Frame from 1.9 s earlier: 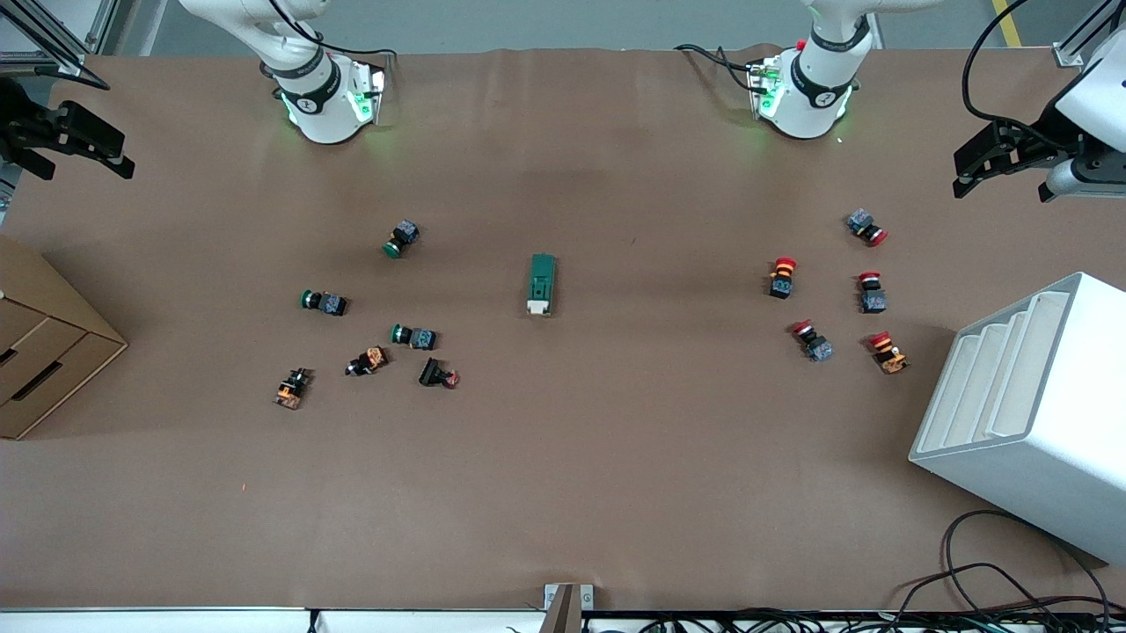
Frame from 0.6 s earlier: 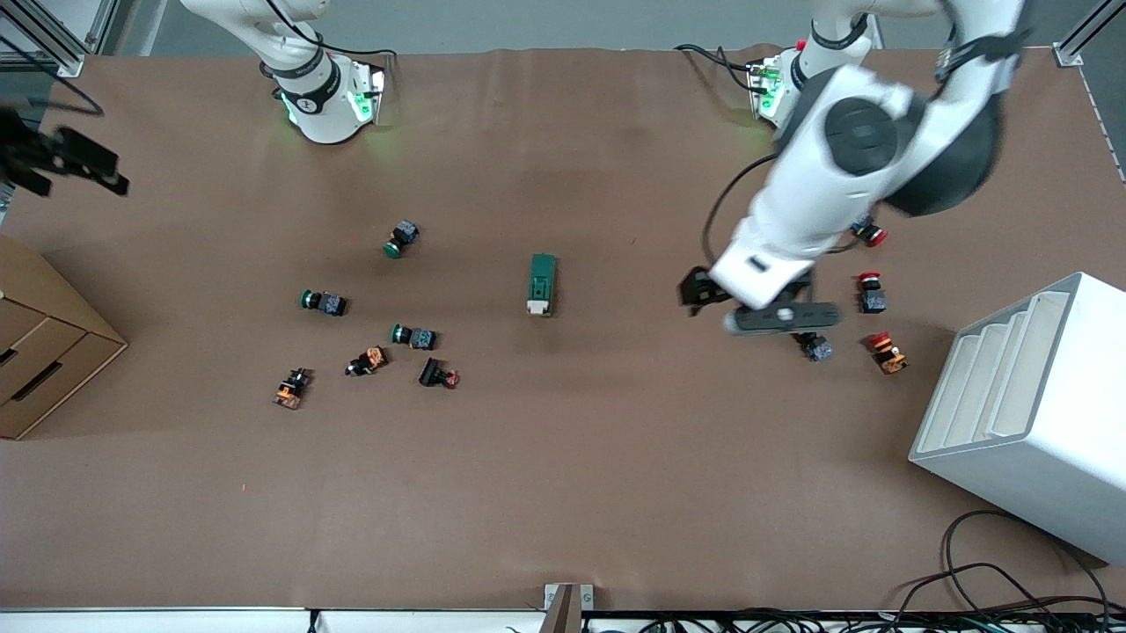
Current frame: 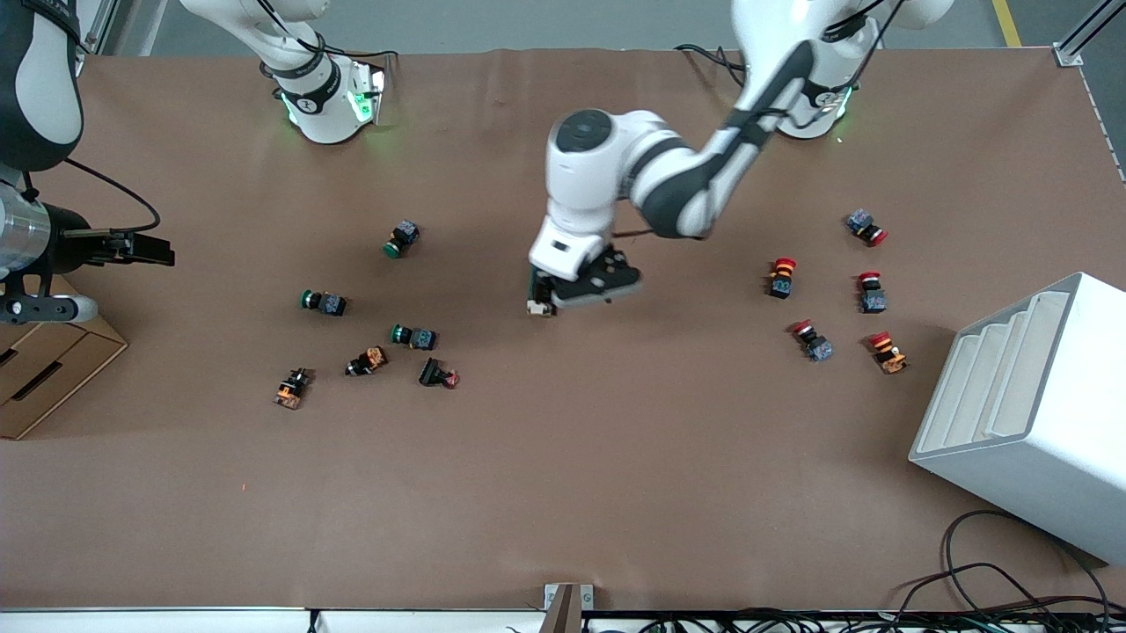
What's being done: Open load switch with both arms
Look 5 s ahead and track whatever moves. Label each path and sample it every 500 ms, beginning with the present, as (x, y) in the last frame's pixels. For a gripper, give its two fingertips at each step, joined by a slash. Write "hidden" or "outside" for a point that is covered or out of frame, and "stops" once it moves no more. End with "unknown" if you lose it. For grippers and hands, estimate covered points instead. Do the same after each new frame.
robot's left gripper: (555, 312)/(605, 300) (521, 284)/(567, 276) (517, 275)/(561, 274) stops
robot's right gripper: (105, 260)/(171, 259) (159, 246)/(218, 271) (305, 248)/(341, 294) (432, 268)/(451, 317) (510, 285)/(522, 331) (530, 277)/(543, 320) (526, 252)/(540, 295) (523, 238)/(537, 281) (525, 232)/(539, 274) stops

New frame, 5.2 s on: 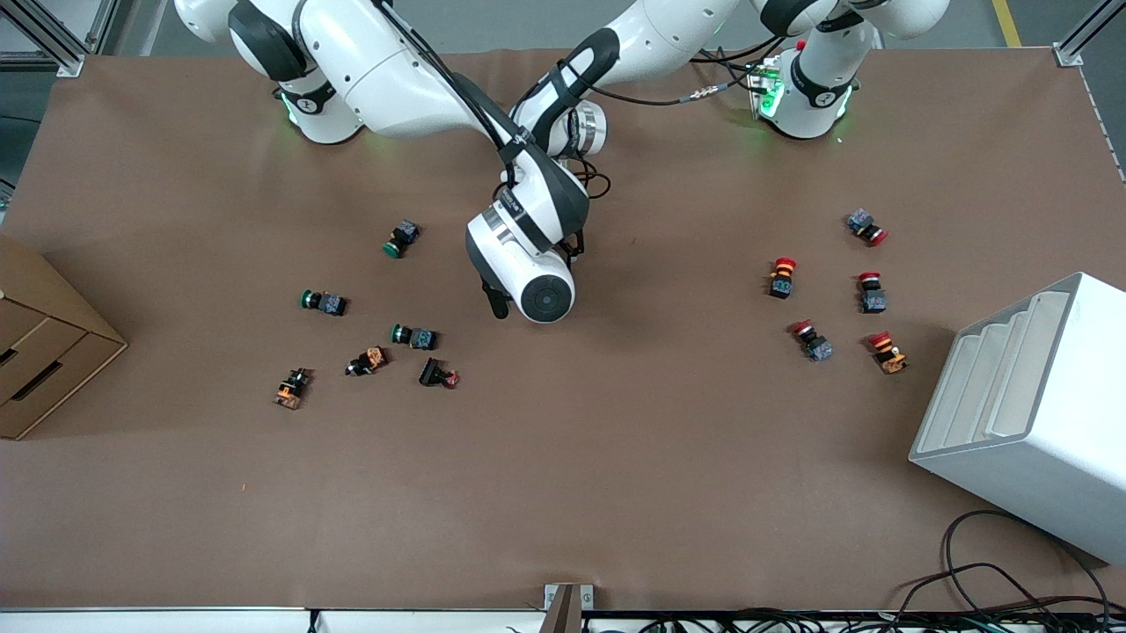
robot's left gripper: (525, 273)/(567, 274) (525, 273)/(567, 274) (523, 275)/(565, 277) (520, 281)/(564, 279) (516, 280)/(565, 271) (581, 323)/(635, 305) (727, 354)/(789, 326) (869, 321)/(939, 307) (963, 256)/(1041, 254) (955, 204)/(1034, 203) (944, 191)/(1022, 192)
robot's right gripper: (527, 228)/(541, 269) (527, 229)/(541, 270) (534, 234)/(550, 277) (498, 271)/(523, 313) (413, 321)/(454, 354) (282, 344)/(338, 361) (124, 337)/(188, 341) (102, 299)/(172, 301) (131, 294)/(202, 292) (99, 290)/(167, 289) (107, 231)/(177, 227)

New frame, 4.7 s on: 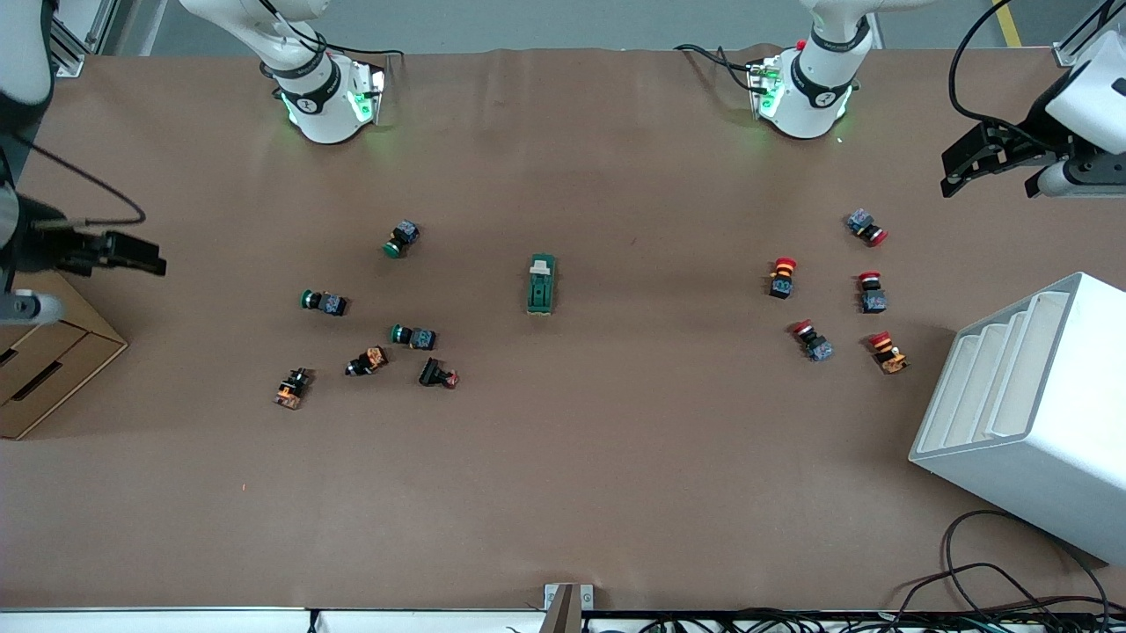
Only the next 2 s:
robot's right gripper: (94, 268)/(163, 267) (101, 216)/(171, 213) (71, 176)/(145, 174) (63, 178)/(137, 177) (56, 175)/(132, 173)

